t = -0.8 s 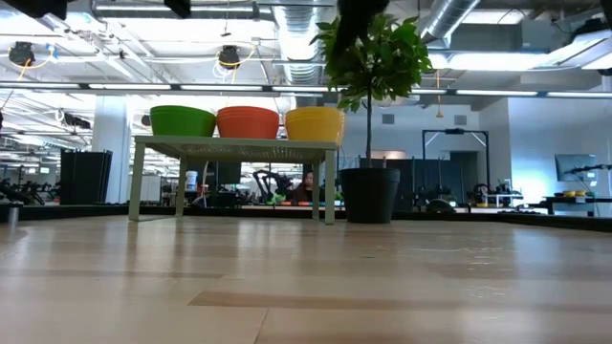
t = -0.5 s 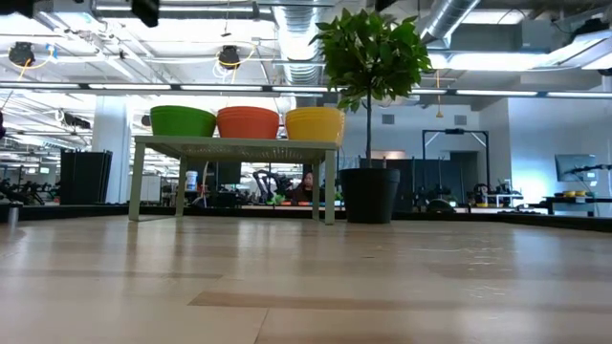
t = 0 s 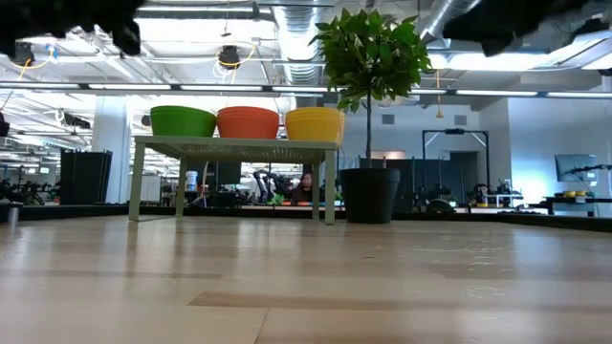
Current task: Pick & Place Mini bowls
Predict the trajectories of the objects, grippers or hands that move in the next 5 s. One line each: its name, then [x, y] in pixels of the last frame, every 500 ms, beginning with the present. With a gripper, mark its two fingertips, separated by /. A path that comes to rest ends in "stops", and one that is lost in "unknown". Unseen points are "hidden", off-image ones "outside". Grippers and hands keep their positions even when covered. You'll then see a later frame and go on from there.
robot's left gripper: outside [163, 17]/[160, 12] [158, 44]/[155, 39] [169, 76]/[166, 71] [156, 45]/[152, 40] [154, 40]/[151, 35] [170, 80]/[168, 76] [168, 102]/[167, 99] stops
robot's right gripper: [445, 25]/[442, 30] [467, 69]/[465, 72] [483, 77]/[480, 81] [481, 84]/[478, 87] stops

